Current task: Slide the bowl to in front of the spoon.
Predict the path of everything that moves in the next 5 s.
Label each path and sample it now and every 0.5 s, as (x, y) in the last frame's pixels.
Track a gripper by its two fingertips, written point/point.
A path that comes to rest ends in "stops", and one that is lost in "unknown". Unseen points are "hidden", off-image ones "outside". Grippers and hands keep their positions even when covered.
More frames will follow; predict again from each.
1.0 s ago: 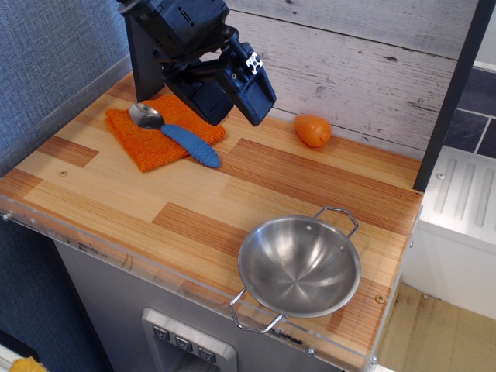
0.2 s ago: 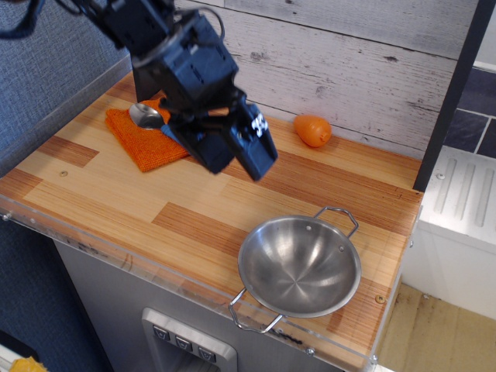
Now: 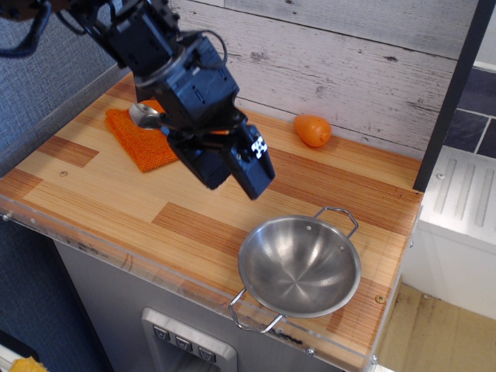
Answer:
steel bowl with two handles: (299, 267) (299, 267) (299, 267) (300, 267) (302, 264) (304, 260) (289, 235) (241, 179) (174, 138) (143, 153) (135, 166)
black robot gripper: (258, 193)/(216, 184) (252, 223)/(210, 215) (265, 249)/(223, 245) (281, 266)/(240, 258) (278, 267)/(249, 262) (272, 265)/(255, 262) (251, 243)/(242, 242) (204, 195)/(195, 195) (139, 164)/(130, 164) (109, 178)/(100, 178) (104, 188)/(92, 191)

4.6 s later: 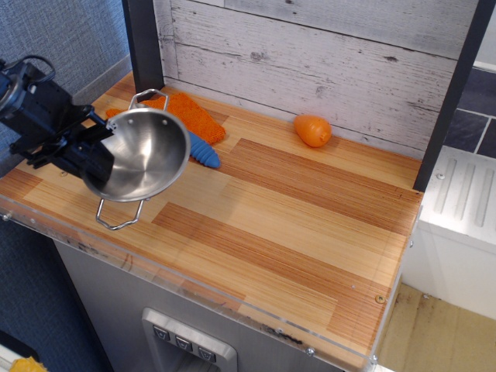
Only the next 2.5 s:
steel bowl with two handles: (136, 156) (134, 169) (133, 181) (131, 192) stops
black robot gripper: (103, 181)/(94, 181) (105, 190)/(91, 193) (106, 200)/(89, 206) (109, 205)/(84, 215) (115, 192)/(71, 212) (90, 174)/(42, 190)

